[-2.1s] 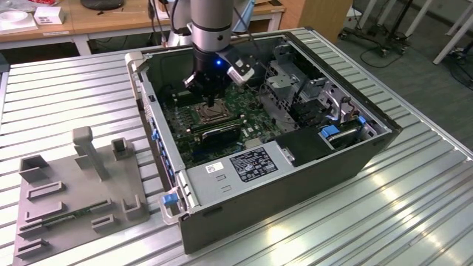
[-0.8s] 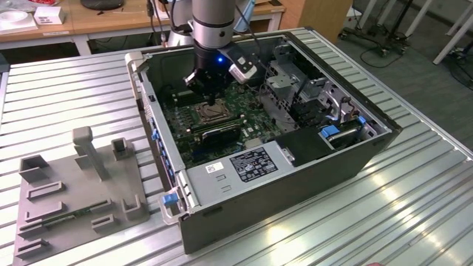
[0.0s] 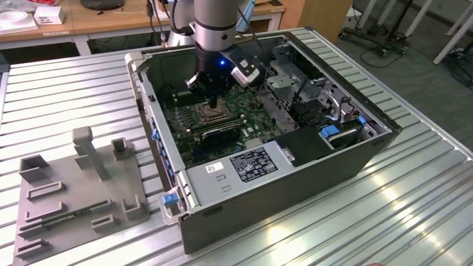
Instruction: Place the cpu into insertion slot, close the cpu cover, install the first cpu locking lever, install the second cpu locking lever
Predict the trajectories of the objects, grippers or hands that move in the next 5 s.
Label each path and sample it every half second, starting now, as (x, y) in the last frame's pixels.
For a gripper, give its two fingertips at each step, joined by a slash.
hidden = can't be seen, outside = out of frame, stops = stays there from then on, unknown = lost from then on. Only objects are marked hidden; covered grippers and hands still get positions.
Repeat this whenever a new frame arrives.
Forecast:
gripper: (213, 107)/(213, 107) (214, 108)/(214, 108) (214, 108)/(213, 108) (212, 109)/(212, 109) (211, 110)/(211, 111) (210, 111)/(210, 111) (209, 112)/(209, 113) (208, 114)/(208, 114) (207, 116)/(207, 116) (207, 119)/(207, 119) (207, 121)/(207, 121)

